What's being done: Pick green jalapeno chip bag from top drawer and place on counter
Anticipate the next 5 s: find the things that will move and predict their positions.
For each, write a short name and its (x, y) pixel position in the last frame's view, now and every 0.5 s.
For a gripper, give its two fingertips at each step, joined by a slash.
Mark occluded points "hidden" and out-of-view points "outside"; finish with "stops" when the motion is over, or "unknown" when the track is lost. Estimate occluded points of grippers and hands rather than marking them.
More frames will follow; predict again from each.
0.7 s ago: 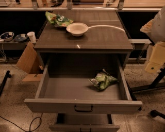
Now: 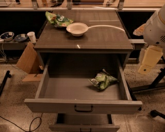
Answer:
green jalapeno chip bag: (103, 80) (103, 80) (103, 80) (103, 80) (103, 80) (103, 80) (103, 80) (103, 81) (105, 79) (109, 76) (117, 69)
robot gripper: (140, 75)/(133, 33) (128, 80)/(115, 42) (120, 82)/(101, 50) (114, 83)/(91, 56) (107, 87)/(86, 62) (102, 90)/(84, 66) (101, 89)/(85, 66) (101, 89)/(89, 70) (103, 86)/(95, 72) (107, 82)/(104, 72) (115, 72)/(111, 63)

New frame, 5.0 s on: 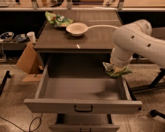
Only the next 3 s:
green jalapeno chip bag: (117, 69) (123, 55) (121, 44) (116, 35) (109, 32) (101, 32) (94, 32)
robot gripper: (115, 72)/(111, 63) (121, 58)/(116, 49) (118, 47)/(113, 38) (111, 38)/(107, 29) (104, 34)/(101, 26) (97, 33)/(95, 25) (89, 31)/(89, 25)

